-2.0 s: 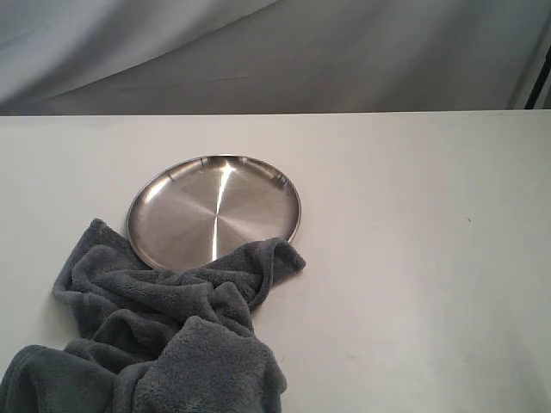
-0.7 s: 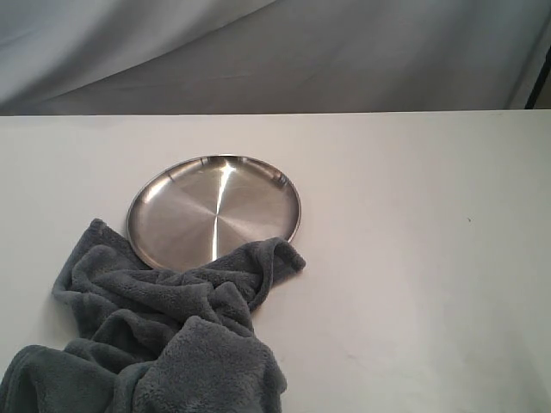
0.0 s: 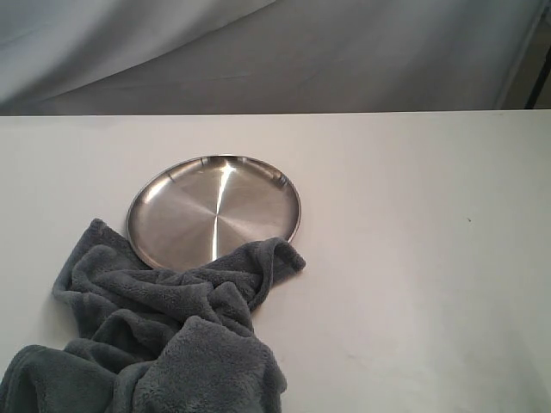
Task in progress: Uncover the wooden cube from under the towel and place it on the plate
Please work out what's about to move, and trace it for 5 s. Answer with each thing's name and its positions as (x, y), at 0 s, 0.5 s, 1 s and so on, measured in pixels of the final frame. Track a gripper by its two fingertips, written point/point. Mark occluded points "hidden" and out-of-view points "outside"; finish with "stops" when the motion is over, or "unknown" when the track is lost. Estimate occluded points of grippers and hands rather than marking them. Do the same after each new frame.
robot's left gripper: outside outside (9, 152)/(10, 153) (103, 322)/(103, 322) outside (232, 251)/(233, 251) (110, 288)/(110, 288) outside (223, 290)/(223, 290) (195, 273)/(196, 273) (152, 345)/(152, 346)

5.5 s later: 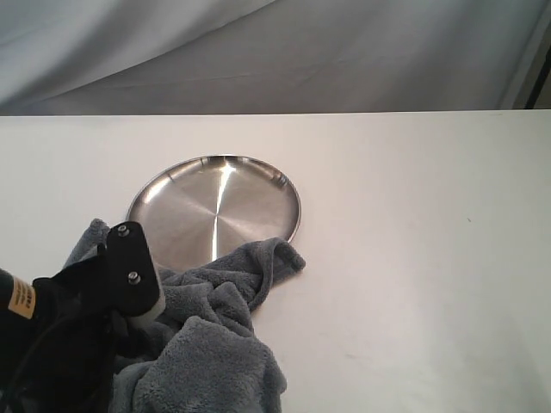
grey towel: (162, 331) (162, 331) (162, 331) (168, 332) (174, 334) (183, 321) (196, 293) (195, 255) (163, 201) (117, 191) (64, 213)
robot's left gripper: (148, 352)/outside (156, 323)/outside (150, 325)/outside (179, 364)/(187, 392) (186, 316)/(188, 322) (170, 249)/(173, 255) (169, 205)/(172, 211) (162, 136)/(166, 141) (98, 45)/(103, 52) outside outside

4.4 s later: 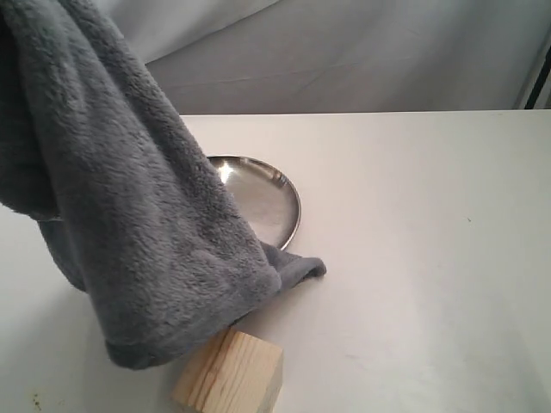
grey towel: (129, 186) (69, 211) (45, 224) (61, 235) (61, 250) (52, 267) (52, 291) (51, 310) stops
robot's left gripper: outside outside outside outside outside outside outside outside outside outside (105, 268)/(143, 318)

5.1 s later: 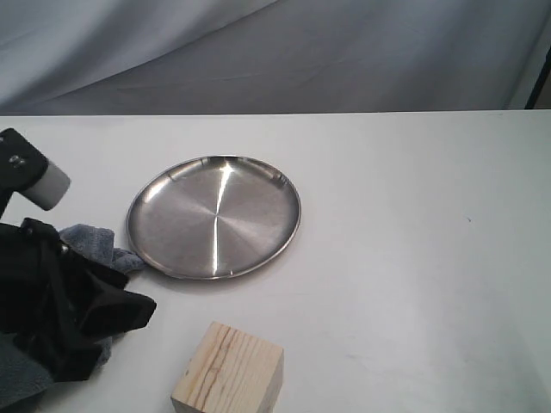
robot's left gripper: (121, 282)/(149, 315) (157, 336)/(157, 337) (219, 362)/(220, 362) (155, 289)/(155, 289) (218, 358)/(219, 358) (206, 330)/outside (213, 338)/(291, 411) (194, 319)/(278, 376) (197, 344)/(276, 402) (216, 343)/(294, 399) (210, 360)/outside

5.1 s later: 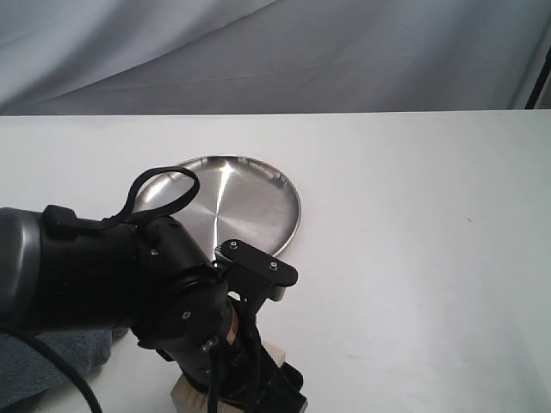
wooden cube: (229, 379) (222, 346) (202, 198) (176, 110) (168, 70) (187, 103) (199, 136) (202, 170) (201, 185) (207, 198) (209, 195)
robot's left gripper: (213, 364)/outside (211, 356)/(271, 404) (180, 168)/(248, 224) (154, 74)/(233, 134) (112, 43)/(191, 80) (155, 96)/(214, 122) (179, 119)/(232, 143) (186, 159)/(236, 178) (187, 170)/(237, 188) (195, 185)/(243, 203) (180, 183)/(239, 205)

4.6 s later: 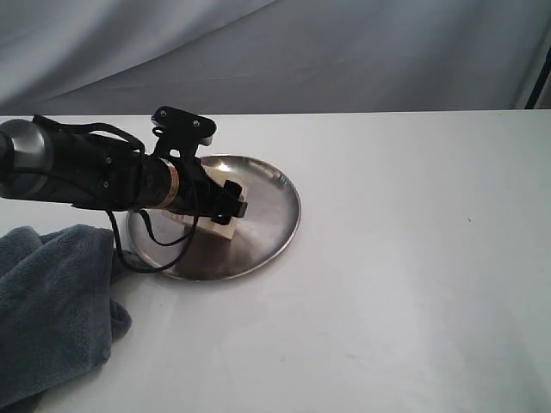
robot's left gripper: (194, 187)/(242, 205) (181, 181)/(239, 205) (174, 139)/(238, 163) (200, 55)/(263, 111) (207, 242)/(238, 349) (207, 288)/(230, 404) (185, 270)/(186, 270) (179, 262)/(180, 263) (4, 132)/(5, 133) outside outside

